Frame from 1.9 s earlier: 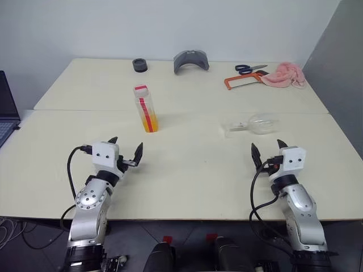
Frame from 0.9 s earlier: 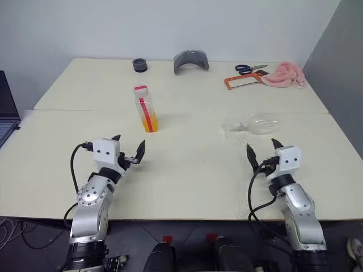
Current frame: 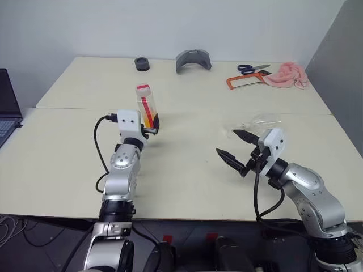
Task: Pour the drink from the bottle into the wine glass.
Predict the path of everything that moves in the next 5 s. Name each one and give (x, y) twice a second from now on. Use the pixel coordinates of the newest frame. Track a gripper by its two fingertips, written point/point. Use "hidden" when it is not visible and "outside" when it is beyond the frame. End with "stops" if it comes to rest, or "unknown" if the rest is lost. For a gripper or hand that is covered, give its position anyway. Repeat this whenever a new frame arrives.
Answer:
clear bottle with red stripe: (147, 111) (147, 111) (147, 111) (147, 111) (147, 111) (150, 110) (168, 114) (196, 137) (208, 146) stops
white bottle cap with red stripe: (143, 89) (144, 88) (145, 88) (146, 88) (147, 88) (149, 88) (164, 94) (194, 115) (208, 126) stops
left gripper: (132, 110)/(157, 113) (133, 100)/(160, 102) (134, 95)/(161, 98) (135, 94)/(161, 97) (136, 93)/(161, 95) (140, 93)/(160, 95) (161, 97)/(177, 100) (200, 121)/(210, 129) (217, 135)/(222, 146) stops
right gripper: (216, 148)/(233, 130) (214, 147)/(232, 128) (210, 148)/(227, 128) (211, 148)/(227, 129) (211, 149)/(228, 129) (212, 149)/(228, 130) (212, 149)/(228, 129) (207, 140)/(225, 118) (196, 132)/(216, 112) (197, 130)/(209, 117) (204, 130)/(217, 111)

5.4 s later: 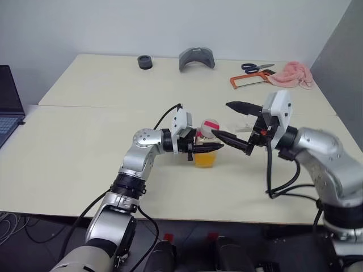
right gripper: (211, 130)/(226, 104) (202, 126)/(220, 110) (200, 123)/(213, 113) (199, 125)/(214, 113) (199, 122)/(220, 109) (200, 120)/(225, 106) (200, 128)/(215, 113) (201, 138)/(211, 118) (197, 135)/(209, 115) (201, 131)/(216, 114) (210, 131)/(224, 114)

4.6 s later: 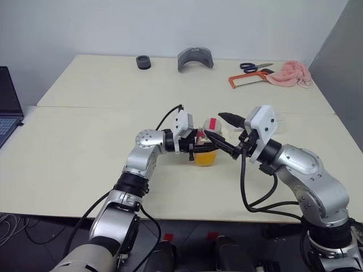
clear bottle with red stripe: (208, 144) (206, 143) (206, 143) (206, 143) (206, 144) (207, 145) (208, 145) (208, 145) (208, 146) (206, 145) (198, 137)
white bottle cap with red stripe: (212, 126) (210, 124) (209, 125) (209, 125) (209, 125) (210, 126) (211, 126) (212, 126) (211, 126) (255, 113) (293, 169)
left gripper: (219, 135)/(223, 146) (217, 132)/(222, 142) (217, 132)/(222, 142) (217, 132)/(223, 143) (217, 133)/(223, 143) (218, 134)/(223, 144) (219, 135)/(224, 146) (219, 136)/(225, 146) (219, 136)/(225, 147) (216, 135)/(222, 145) (206, 126)/(214, 135)
right gripper: (204, 131)/(218, 114) (211, 131)/(225, 114) (217, 128)/(231, 112) (217, 129)/(231, 113) (218, 131)/(231, 114) (217, 135)/(232, 112) (208, 135)/(224, 110) (201, 135)/(213, 112) (198, 132)/(206, 115) (243, 113)/(255, 103) (280, 161)/(295, 158)

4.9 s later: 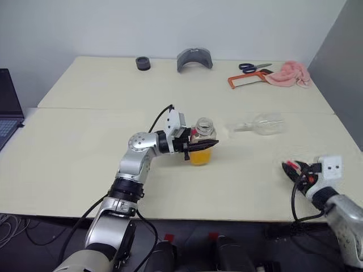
clear bottle with red stripe: (202, 142) (178, 118) (128, 109) (124, 111) (120, 114) (119, 114) (119, 114) (118, 115) stops
clear wine glass: (259, 125) (259, 125) (259, 125) (259, 125) (259, 125) (259, 125) (257, 125) (255, 124) (254, 123) (252, 114) (246, 115)
left gripper: (213, 131)/(219, 141) (179, 105)/(193, 112) (120, 94)/(137, 95) (115, 104)/(136, 105) (110, 114)/(134, 116) (114, 135)/(137, 138) (153, 138)/(167, 152) (172, 138)/(183, 158) (175, 136)/(185, 158) (176, 136)/(186, 158) (174, 139)/(184, 160)
right gripper: (282, 163)/(295, 161) (272, 156)/(294, 144) (177, 129)/(193, 109) (176, 136)/(191, 116) (175, 143)/(189, 122) (195, 164)/(209, 146) (226, 141)/(232, 132) (237, 123)/(242, 120) (238, 120)/(248, 117) (239, 121)/(248, 118) (235, 125)/(243, 124)

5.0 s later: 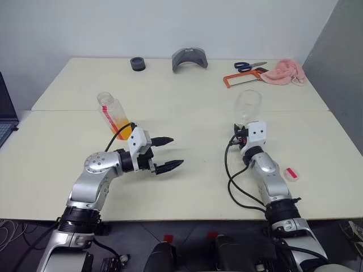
clear bottle with red stripe: (116, 116) (111, 117) (113, 117) (115, 116) (115, 116) (116, 116) (118, 115) (119, 114) (119, 114) (119, 114) (134, 103)
clear wine glass: (246, 115) (200, 112) (192, 117) (187, 120) (187, 120) (188, 120) (190, 120) stops
left gripper: (174, 139)/(184, 160) (153, 135)/(168, 154) (145, 129)/(162, 147) (141, 122)/(160, 140) (142, 116)/(161, 134) (131, 128)/(152, 142) (110, 133)/(134, 140) (100, 123)/(124, 128) (105, 113)/(130, 118) (110, 106)/(130, 111) (130, 93)/(146, 101)
right gripper: (235, 125)/(243, 124) (191, 123)/(200, 123) (180, 131)/(193, 127) (173, 139)/(189, 130) (175, 145)/(191, 130) (187, 164)/(198, 143) (189, 171)/(201, 147) (185, 165)/(199, 141) (183, 161)/(197, 137) (181, 158)/(195, 133) (193, 147)/(209, 124)

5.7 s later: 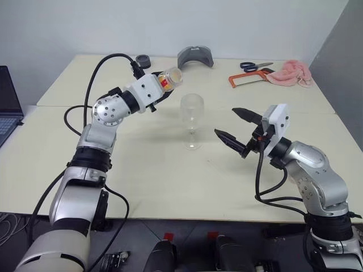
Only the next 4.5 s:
clear bottle with red stripe: (161, 84) (166, 80) (171, 75) (175, 71) (175, 65) (172, 66) (170, 61) stops
left gripper: (163, 72)/(174, 87) (175, 69)/(176, 86) (180, 65)/(179, 81) (185, 62)/(181, 78) (185, 55)/(180, 71) (181, 57)/(177, 73) (179, 54)/(175, 69) stops
right gripper: (214, 130)/(232, 109) (213, 131)/(230, 110) (213, 132)/(230, 111) (213, 132)/(229, 112) (213, 133)/(229, 113) (212, 134)/(229, 113) (211, 134)/(227, 114) (210, 135)/(226, 116) (208, 138)/(223, 117) (207, 138)/(223, 117)

